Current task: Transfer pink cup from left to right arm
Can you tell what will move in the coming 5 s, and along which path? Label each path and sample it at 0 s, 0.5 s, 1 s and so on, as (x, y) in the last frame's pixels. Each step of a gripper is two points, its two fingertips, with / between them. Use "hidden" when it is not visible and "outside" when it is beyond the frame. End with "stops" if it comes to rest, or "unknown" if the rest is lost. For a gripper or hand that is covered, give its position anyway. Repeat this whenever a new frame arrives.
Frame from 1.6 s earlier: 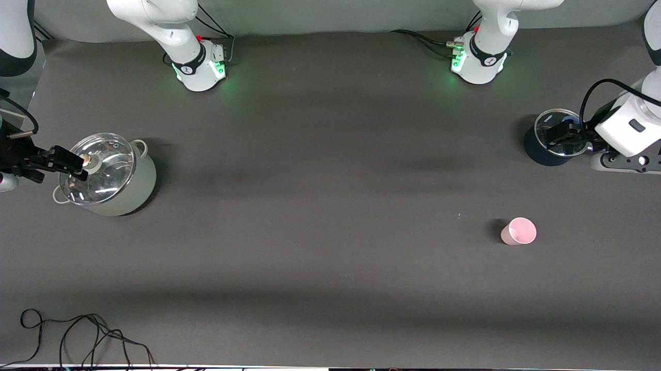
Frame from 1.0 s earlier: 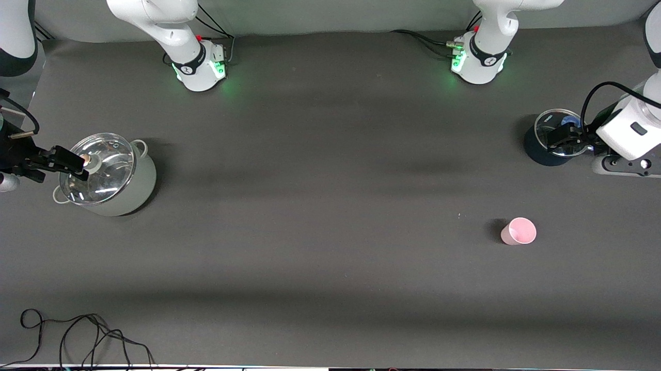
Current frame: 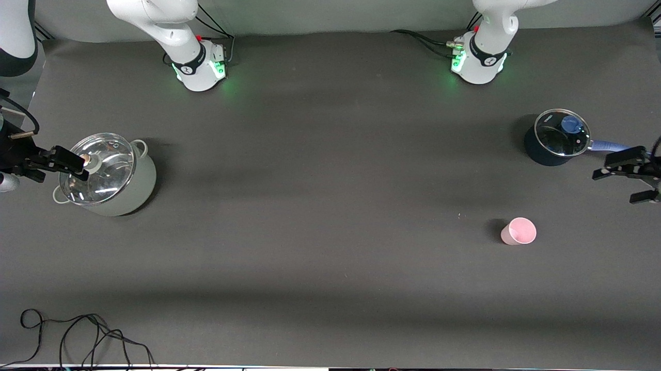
pink cup: (518, 232) (518, 232) (518, 232) (518, 232) (518, 232) (518, 232) (518, 232) (519, 235) (520, 240) (515, 243) (463, 229)
robot's left gripper: (595, 177)/(629, 200) (608, 191)/(628, 219) (596, 197)/(607, 228) (568, 204)/(578, 233) (544, 208)/(557, 235) (524, 216)/(537, 241) (512, 222)/(526, 248) (504, 226)/(518, 250) (504, 231)/(514, 249) (503, 239)/(513, 258) (471, 250)/(483, 272)

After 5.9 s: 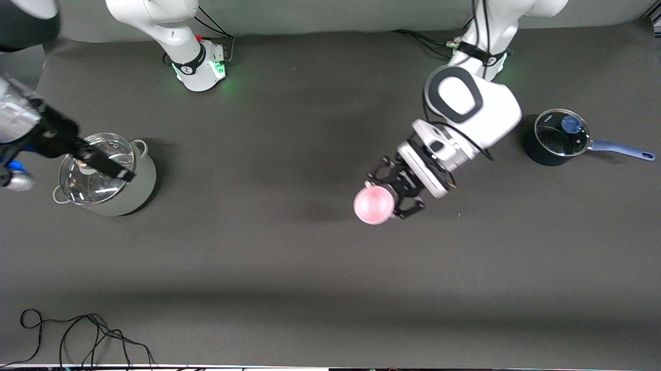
pink cup: (374, 205) (343, 171) (330, 157) (330, 157) (330, 157) (329, 157) (300, 161) (244, 171) (165, 182) (135, 200) (152, 210)
robot's left gripper: (362, 199)/(378, 220) (334, 168)/(349, 190) (323, 155)/(337, 177) (323, 154)/(337, 176) (323, 154)/(337, 176) (322, 153)/(336, 175) (324, 149)/(345, 180) (338, 166)/(360, 194) (383, 191)/(401, 220) (439, 165)/(452, 193) (493, 153)/(515, 177)
robot's right gripper: (106, 163)/(130, 178) (205, 142)/(224, 168) (283, 126)/(302, 154) (299, 125)/(319, 152) (312, 139)/(327, 158) (320, 148)/(321, 150) (315, 152)/(316, 154) (255, 167)/(257, 168) (144, 181)/(146, 181) (110, 200)/(111, 200) (141, 211)/(142, 211)

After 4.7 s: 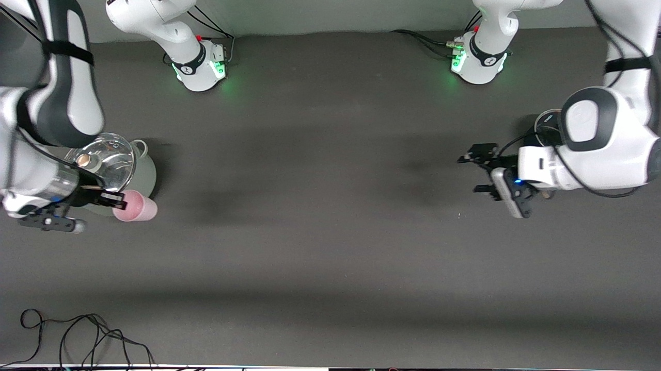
pink cup: (135, 207) (159, 211) (181, 212) stops
robot's left gripper: (460, 160)/(475, 187) (504, 149)/(529, 172) (539, 146)/(577, 155) (545, 163)/(586, 165) (548, 167)/(590, 169) (551, 167)/(592, 168) (549, 167)/(590, 168) (547, 166)/(589, 168) (552, 165)/(594, 166) stops
robot's right gripper: (123, 206)/(124, 206) (147, 210)/(149, 210) (170, 211)/(171, 211) (169, 211)/(170, 211) (168, 212)/(169, 212) (158, 211)/(174, 215) (125, 207)/(153, 211) (85, 182)/(119, 185) (44, 155)/(84, 158) stops

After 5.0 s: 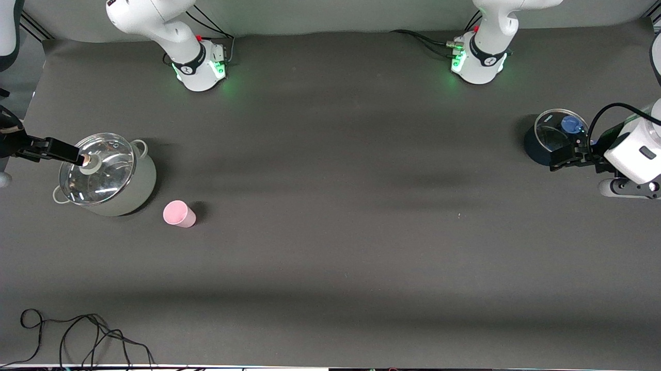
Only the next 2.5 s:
robot's right gripper: (42, 158)/(81, 161) (42, 161)/(81, 163) (41, 160)/(81, 162) (49, 160)/(88, 161) (53, 165)/(92, 166) (55, 165)/(93, 166)

